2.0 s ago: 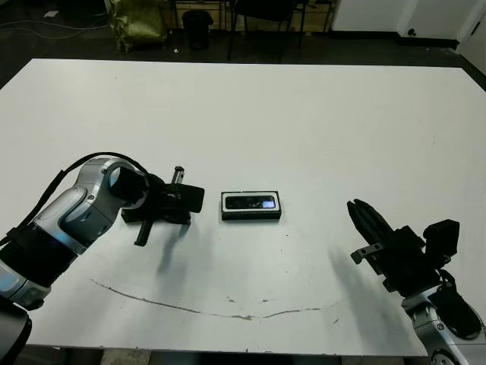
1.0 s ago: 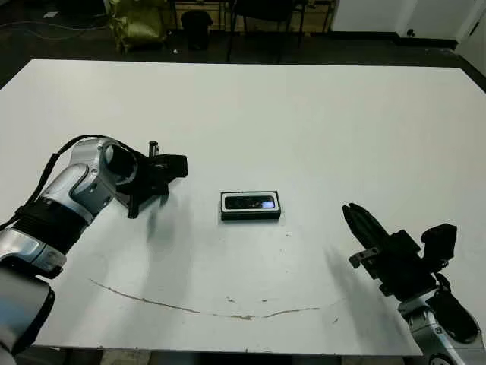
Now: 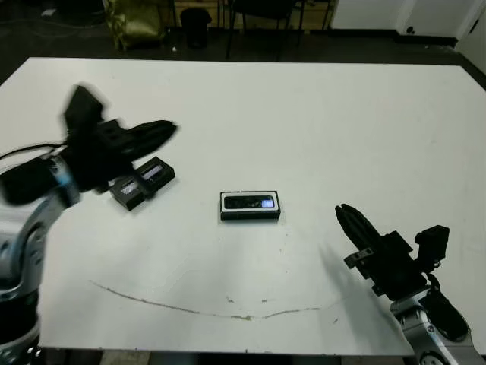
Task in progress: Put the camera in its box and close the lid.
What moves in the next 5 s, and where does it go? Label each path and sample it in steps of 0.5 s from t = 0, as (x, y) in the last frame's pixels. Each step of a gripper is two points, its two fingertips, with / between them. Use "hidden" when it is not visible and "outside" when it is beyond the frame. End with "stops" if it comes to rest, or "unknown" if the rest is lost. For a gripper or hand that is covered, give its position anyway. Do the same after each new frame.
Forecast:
left gripper: (174, 122)/(178, 127) (116, 152)/(123, 157) (121, 169)/(144, 183) (112, 164)/(144, 188) (108, 162)/(145, 188) (109, 164)/(145, 184) (109, 166)/(144, 185) (108, 168)/(143, 186) (110, 171)/(143, 187) stops

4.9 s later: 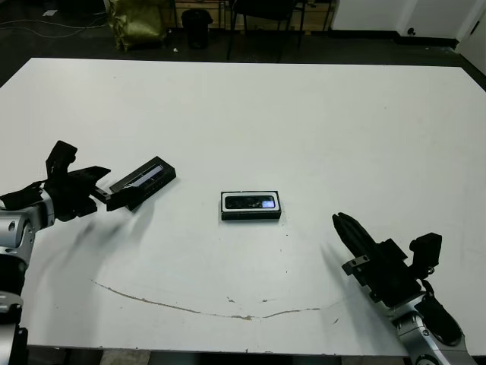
black box lid: (144, 183) (144, 183) (144, 183) (142, 182) (139, 180) (137, 179) (137, 179) (137, 179) (136, 179) stops
left gripper: (112, 170)/(144, 189) (114, 169)/(146, 188) (117, 168)/(148, 186) (116, 167)/(148, 183) (112, 163)/(145, 177) (112, 151)/(148, 168) (116, 151)/(153, 172) (114, 164)/(149, 185) (112, 171)/(145, 191) (108, 172)/(143, 191) (106, 172)/(141, 190)

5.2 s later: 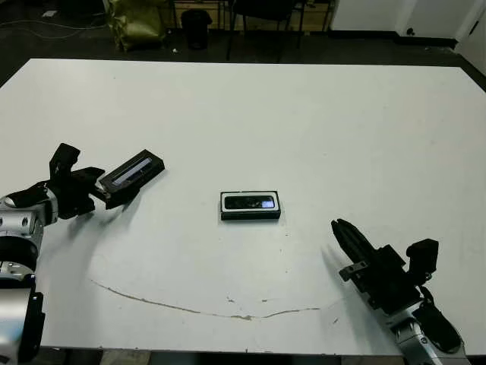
black box lid: (132, 175) (136, 169) (141, 161) (146, 154) (193, 157) (242, 162) (245, 173) (248, 182) (252, 184) (255, 186) (257, 188)
left gripper: (105, 171)/(140, 189) (113, 166)/(144, 183) (122, 159)/(149, 177) (131, 153)/(154, 170) (178, 148)/(194, 176) (227, 144)/(236, 184) (233, 155)/(240, 192) (238, 164)/(243, 198) (241, 166)/(245, 200) (244, 168)/(248, 201) (247, 170)/(250, 203)

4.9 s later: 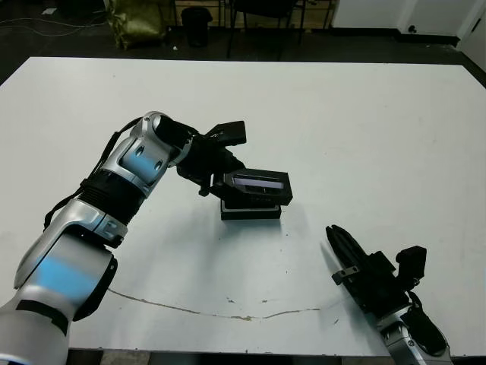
black box lid: (257, 187) (257, 192) (256, 194) (254, 197) (252, 200) stops
left gripper: (247, 169)/(250, 202) (247, 173)/(249, 206) (246, 175)/(248, 208) (245, 180)/(246, 211) (243, 183)/(244, 214) (238, 186)/(241, 219) (236, 186)/(240, 221) (228, 187)/(234, 222) (219, 187)/(227, 224) (190, 172)/(202, 204) (162, 156)/(176, 184)

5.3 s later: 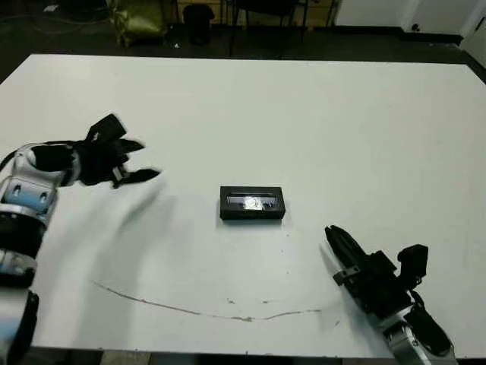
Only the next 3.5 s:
left gripper: (145, 147)/(161, 173) (207, 163)/(215, 176) (246, 178)/(249, 183) (251, 190)/(253, 196) (249, 198)/(251, 203) (235, 200)/(237, 204) (178, 183)/(182, 186) (137, 171)/(142, 173)
right gripper: (327, 227)/(333, 225) (327, 228)/(334, 226) (328, 228)/(334, 226) (328, 229)/(334, 226) (328, 229)/(334, 227) (328, 229)/(334, 227) (348, 209)/(355, 207) (363, 194)/(371, 193)

